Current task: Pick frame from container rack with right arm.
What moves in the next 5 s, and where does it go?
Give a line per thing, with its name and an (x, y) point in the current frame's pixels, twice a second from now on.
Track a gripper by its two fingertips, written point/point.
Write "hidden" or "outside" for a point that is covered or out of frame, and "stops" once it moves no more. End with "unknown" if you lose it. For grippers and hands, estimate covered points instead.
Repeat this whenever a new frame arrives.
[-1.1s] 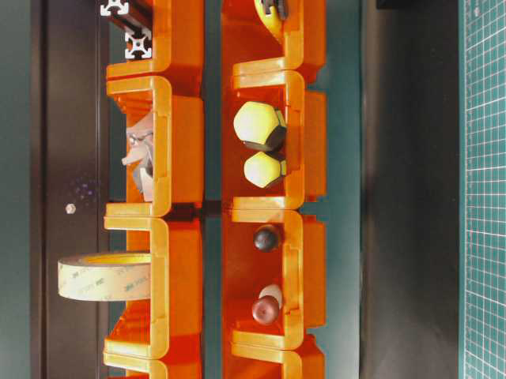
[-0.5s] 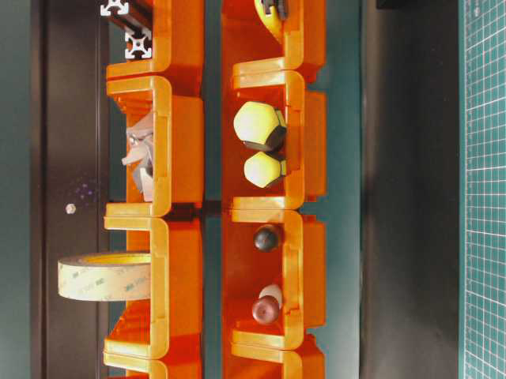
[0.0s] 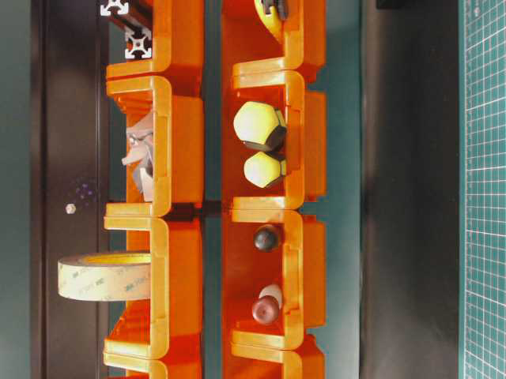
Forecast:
black aluminium extrusion frame: (133, 17) (133, 17) (133, 17) (132, 17) (130, 16) (112, 12) (57, 13) (49, 38) (290, 93) (441, 159) (481, 185)
black robot gripper: outside outside outside outside outside outside outside outside (360, 77)/(427, 36) (390, 126)/(446, 89) (441, 167)/(486, 133)

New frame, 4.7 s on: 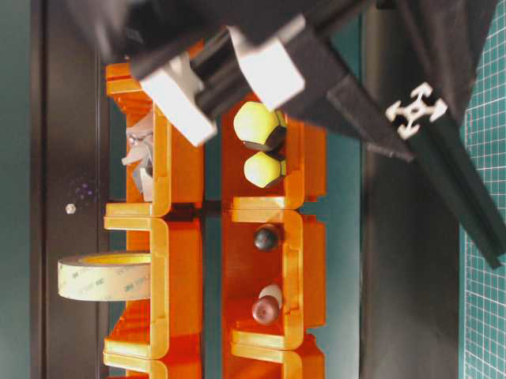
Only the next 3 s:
black aluminium extrusion frame: (457, 180) (496, 188) hidden hidden hidden hidden hidden
black robot gripper: (410, 158)/(459, 123) (461, 173)/(504, 139) outside outside (402, 75)/(459, 0) outside outside

